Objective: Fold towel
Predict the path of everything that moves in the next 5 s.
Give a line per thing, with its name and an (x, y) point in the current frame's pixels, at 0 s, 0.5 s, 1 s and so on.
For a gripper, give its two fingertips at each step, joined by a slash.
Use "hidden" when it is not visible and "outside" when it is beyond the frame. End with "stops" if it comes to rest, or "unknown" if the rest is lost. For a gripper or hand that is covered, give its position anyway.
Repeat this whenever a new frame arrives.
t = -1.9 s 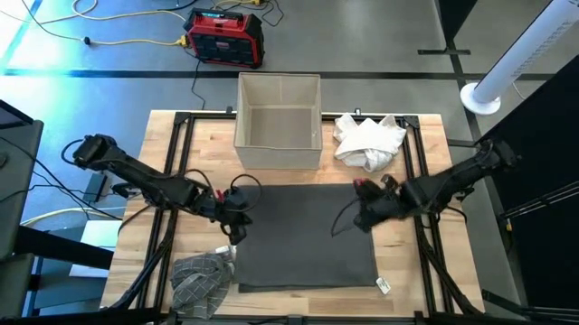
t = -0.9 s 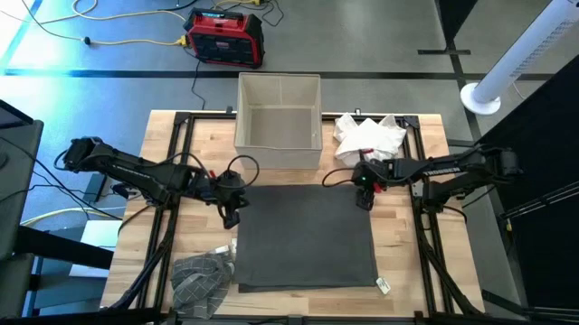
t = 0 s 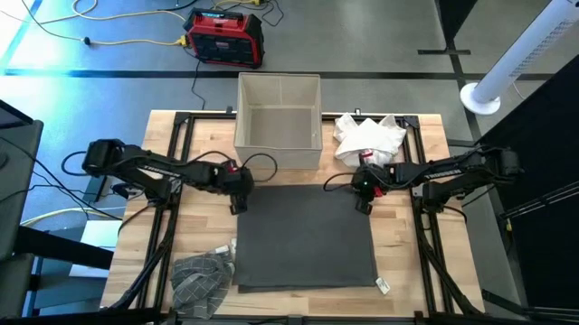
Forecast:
dark gray towel: (306, 237) (305, 238) (309, 227) (312, 218) (311, 223) (312, 230) stops
robot's left gripper: (243, 184)/(246, 194) (241, 186)/(244, 195) (243, 191)/(243, 192) (250, 171)/(250, 171) (243, 200)/(243, 201) (250, 229)/(250, 229) (246, 239)/(246, 245) (251, 236)/(252, 242) (232, 212)/(232, 217) (224, 217)/(224, 224) (242, 216)/(243, 223)
robot's right gripper: (358, 194)/(358, 194) (358, 196)/(358, 195) (358, 194)/(359, 194) (371, 171)/(372, 170) (374, 207)/(374, 206) (374, 226)/(374, 226) (374, 248)/(372, 238) (372, 234)/(373, 227) (375, 223)/(383, 219) (370, 228)/(382, 225) (370, 226)/(371, 225)

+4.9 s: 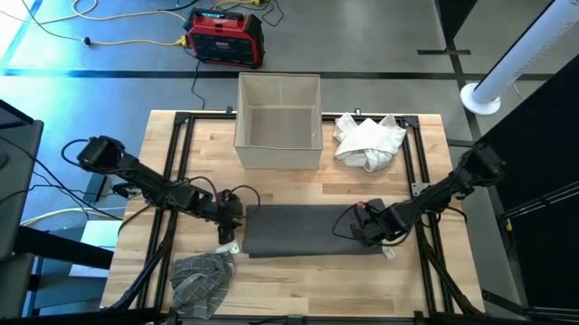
dark gray towel: (314, 229) (308, 221) (295, 219) (293, 218) (292, 218) (290, 218) (290, 218) (293, 222) (300, 228) (317, 243) (360, 276)
robot's left gripper: (240, 218)/(240, 225) (255, 212)/(256, 218) (261, 209)/(262, 215) (261, 211)/(262, 217) (247, 210)/(248, 217) (260, 199)/(260, 202) (259, 205)/(259, 205) (251, 205)/(251, 205) (233, 211)/(233, 211) (225, 212)/(225, 212) (226, 209)/(226, 209)
robot's right gripper: (370, 227)/(372, 227) (344, 216)/(345, 215) (285, 210)/(286, 209) (273, 217)/(277, 215) (288, 213)/(296, 207) (312, 223)/(313, 221) (311, 228)/(311, 228) (313, 233)/(313, 233) (290, 208)/(290, 208) (328, 250)/(328, 250) (385, 297)/(385, 297)

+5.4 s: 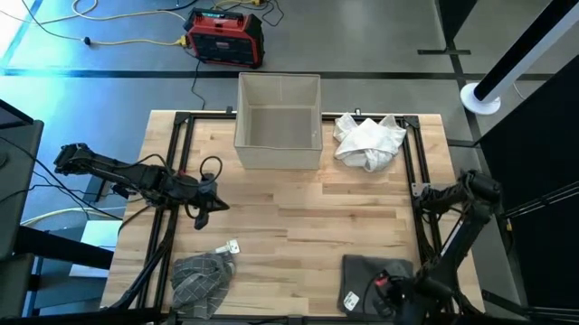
white towel: (369, 143) (369, 143) (369, 143) (369, 143) (369, 143) (368, 143) (367, 141) (364, 166) (346, 198) (294, 201) (316, 207)
robot's left gripper: (228, 208)/(228, 208) (236, 206)/(236, 206) (239, 198)/(239, 198) (240, 170)/(240, 170) (242, 169)/(242, 169) (245, 177)/(245, 177) (245, 172)/(245, 172) (245, 165)/(245, 165) (244, 155)/(244, 155) (247, 164)/(247, 164) (248, 172)/(248, 172)
robot's right gripper: (392, 298)/(392, 298) (372, 225)/(372, 225) (384, 164)/(384, 164) (398, 140)/(398, 140) (390, 152)/(395, 149) (372, 152)/(380, 144) (375, 143)/(376, 142) (389, 150)/(389, 150) (360, 167)/(360, 167) (291, 181)/(291, 181) (334, 167)/(334, 167)

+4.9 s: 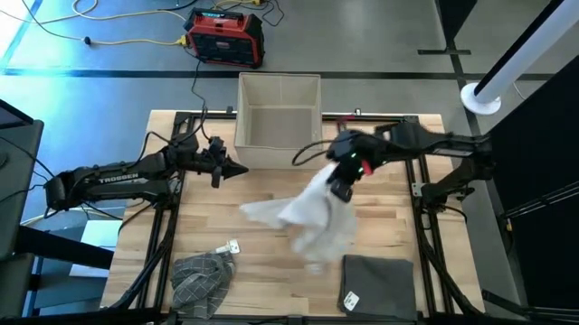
white towel: (312, 217) (333, 166) (325, 185) (317, 204) (314, 211) (314, 211) (314, 211) (314, 211) (313, 213) (305, 207) (298, 191)
robot's left gripper: (248, 170)/(248, 170) (248, 175)/(248, 176) (248, 176)/(248, 176) (245, 191)/(245, 191) (249, 192)/(249, 192) (251, 187)/(251, 187) (253, 192)/(253, 192) (253, 197)/(253, 197) (253, 197)/(253, 197) (258, 190)/(258, 190) (256, 183)/(256, 183)
robot's right gripper: (328, 181)/(328, 181) (317, 175)/(317, 175) (293, 232)/(295, 225) (337, 226)/(340, 216) (374, 202)/(379, 197) (374, 204)/(379, 199) (368, 204)/(372, 199) (365, 205)/(370, 200) (367, 215)/(367, 214) (339, 177)/(339, 177) (311, 186)/(311, 185)

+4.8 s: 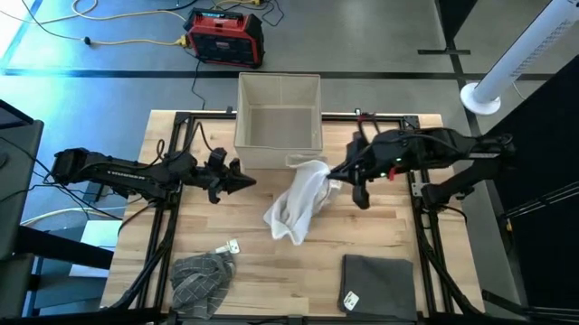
white towel: (299, 200) (296, 178) (304, 170) (304, 184) (298, 200) (293, 213) (289, 225) stops
robot's left gripper: (256, 182)/(256, 182) (251, 199)/(251, 199) (251, 205)/(251, 205) (253, 201)/(253, 201) (254, 203)/(254, 203) (254, 205)/(254, 205) (254, 206)/(254, 206) (251, 217)/(251, 217) (252, 215)/(252, 216) (251, 218)/(251, 218) (263, 236)/(263, 236)
robot's right gripper: (328, 176)/(328, 176) (290, 144)/(290, 144) (331, 94)/(331, 94) (283, 172)/(283, 172) (294, 204)/(294, 204) (295, 232)/(295, 228) (306, 194)/(304, 185) (302, 193)/(300, 185) (301, 197)/(300, 189) (317, 196)/(317, 196) (336, 199)/(336, 199)

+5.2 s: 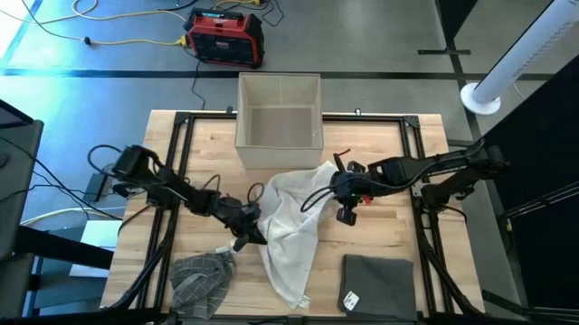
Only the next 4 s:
white towel: (292, 226) (291, 216) (287, 213) (286, 215) (286, 215) (286, 215) (286, 207) (286, 193) (285, 174)
robot's left gripper: (266, 244)/(266, 244) (264, 210)/(264, 210) (251, 181)/(251, 181) (249, 233)/(249, 234) (254, 258)/(252, 271) (248, 259)/(247, 271) (237, 246)/(237, 247) (228, 175)/(228, 175) (190, 126)/(190, 126)
robot's right gripper: (335, 198)/(335, 198) (342, 216)/(342, 215) (345, 212)/(345, 212) (346, 210)/(346, 210) (347, 210)/(347, 210) (349, 208)/(349, 208) (348, 207)/(348, 207) (331, 181)/(331, 181) (362, 132)/(362, 132)

